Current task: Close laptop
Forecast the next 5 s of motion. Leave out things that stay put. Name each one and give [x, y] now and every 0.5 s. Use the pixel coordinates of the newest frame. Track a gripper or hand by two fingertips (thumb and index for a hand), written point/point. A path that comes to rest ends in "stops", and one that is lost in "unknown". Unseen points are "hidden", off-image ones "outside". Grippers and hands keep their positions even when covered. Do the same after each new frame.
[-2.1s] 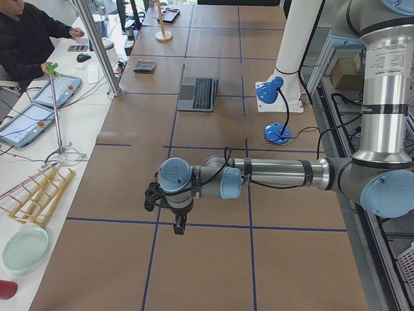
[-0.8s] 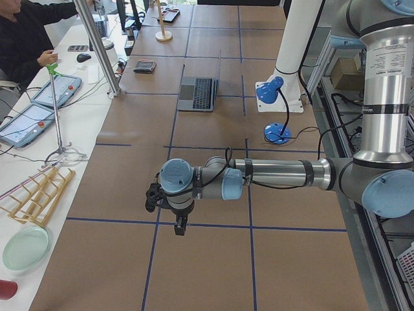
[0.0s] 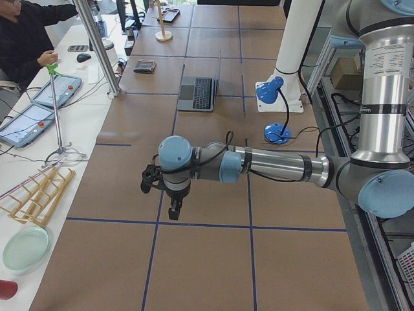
left gripper: [173, 220]/[174, 218] [192, 168]/[193, 166] [211, 116]/[212, 115] [230, 64]/[230, 63] [230, 68]/[230, 67] [230, 74]/[230, 72] [230, 78]/[230, 76] [229, 80]/[229, 78] [220, 80]/[220, 78] [211, 80]/[212, 78] [202, 82]/[203, 81]
right gripper: outside outside outside outside outside outside [239, 43]/[239, 42] [235, 45]/[235, 43] [229, 44]/[229, 43] [222, 43]/[222, 42] [214, 46]/[214, 45]
hand on the left: [54, 51]/[58, 56] [54, 51]/[58, 56] [54, 51]/[58, 56] [54, 51]/[58, 56] [54, 51]/[57, 56] [54, 51]/[57, 56] [54, 51]/[57, 56] [54, 52]/[57, 56] [54, 52]/[57, 56] [54, 52]/[57, 56] [43, 34]/[49, 38]
hand on the right: [89, 10]/[93, 8] [89, 12]/[93, 10] [89, 14]/[93, 12] [89, 16]/[93, 14] [66, 15]/[69, 11] [42, 14]/[44, 7] [25, 9]/[24, 4] [16, 3]/[12, 0] [16, 3]/[12, 0] [16, 3]/[12, 0] [23, 13]/[23, 8]

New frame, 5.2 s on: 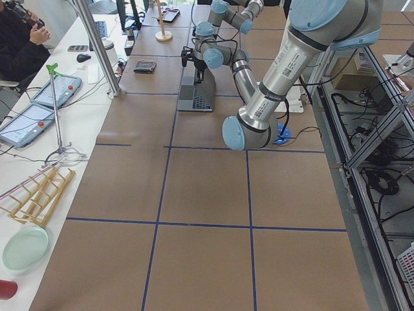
left gripper: [199, 83]/[199, 82] [195, 87]/[196, 86] [192, 91]/[193, 90] [189, 96]/[190, 94] [187, 99]/[188, 98] [187, 102]/[187, 101] [184, 103]/[185, 102] [180, 106]/[181, 105] [174, 126]/[174, 124] [168, 148]/[166, 146] [168, 181]/[166, 179]
right gripper: [211, 47]/[211, 46] [204, 52]/[204, 51] [198, 55]/[198, 54] [193, 56]/[193, 55] [189, 56]/[189, 54] [187, 54]/[187, 52] [187, 49]/[187, 47] [193, 36]/[193, 35] outside outside outside
hand on the left: [37, 25]/[45, 29] [36, 24]/[43, 23] [42, 27]/[50, 25] [64, 39]/[69, 40] [76, 45]/[80, 49] stops
hand on the right: [27, 18]/[28, 12] [38, 29]/[41, 24] [54, 32]/[59, 28] [79, 20]/[84, 17] [90, 18]/[95, 16] [83, 28]/[88, 28] [79, 38]/[84, 39] [79, 43]/[83, 45] stops

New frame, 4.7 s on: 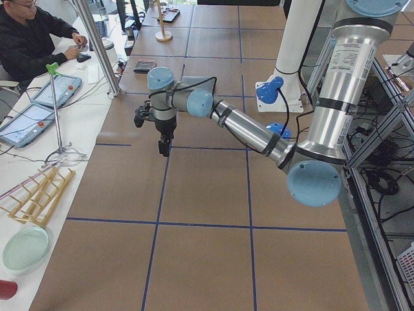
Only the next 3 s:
left gripper: [166, 156]/[163, 154] [170, 195]/[168, 193] [174, 232]/[172, 230] stops

